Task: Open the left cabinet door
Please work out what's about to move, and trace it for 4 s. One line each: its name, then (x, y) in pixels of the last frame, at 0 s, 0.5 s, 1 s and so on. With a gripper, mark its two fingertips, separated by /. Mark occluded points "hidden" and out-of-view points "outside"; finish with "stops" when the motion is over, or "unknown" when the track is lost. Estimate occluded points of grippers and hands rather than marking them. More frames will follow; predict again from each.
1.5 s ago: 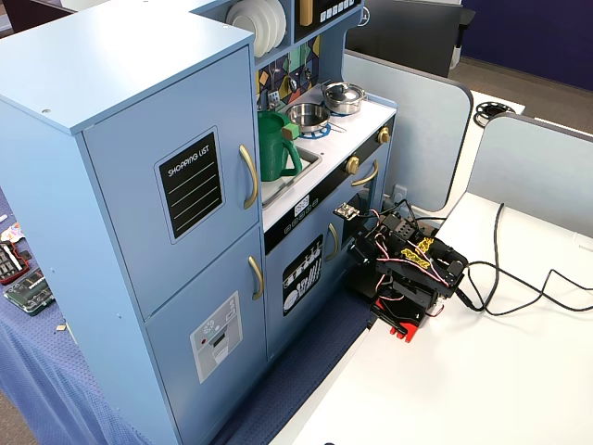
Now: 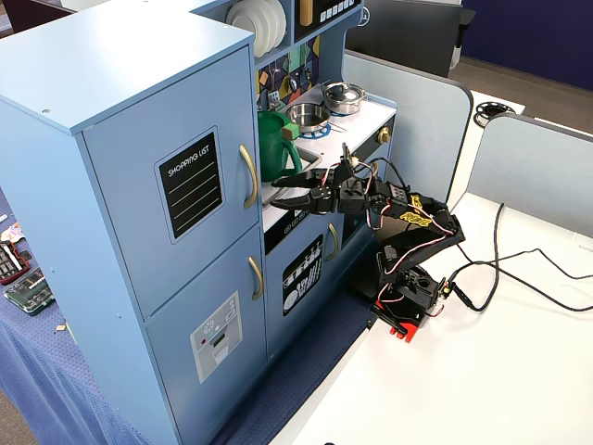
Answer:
blue cabinet door with shopping list: (182, 177) (182, 177) (201, 190) (203, 191) (203, 191) (211, 200) (218, 210) (221, 217) (221, 217)
black robot gripper: (270, 203)/(271, 184) (247, 205)/(247, 185) (272, 240)/(265, 220) (305, 214)/(299, 196) (282, 203)/(282, 184) (289, 219)/(287, 199) (297, 228)/(294, 208) (295, 218)/(295, 198) (321, 253)/(321, 242)

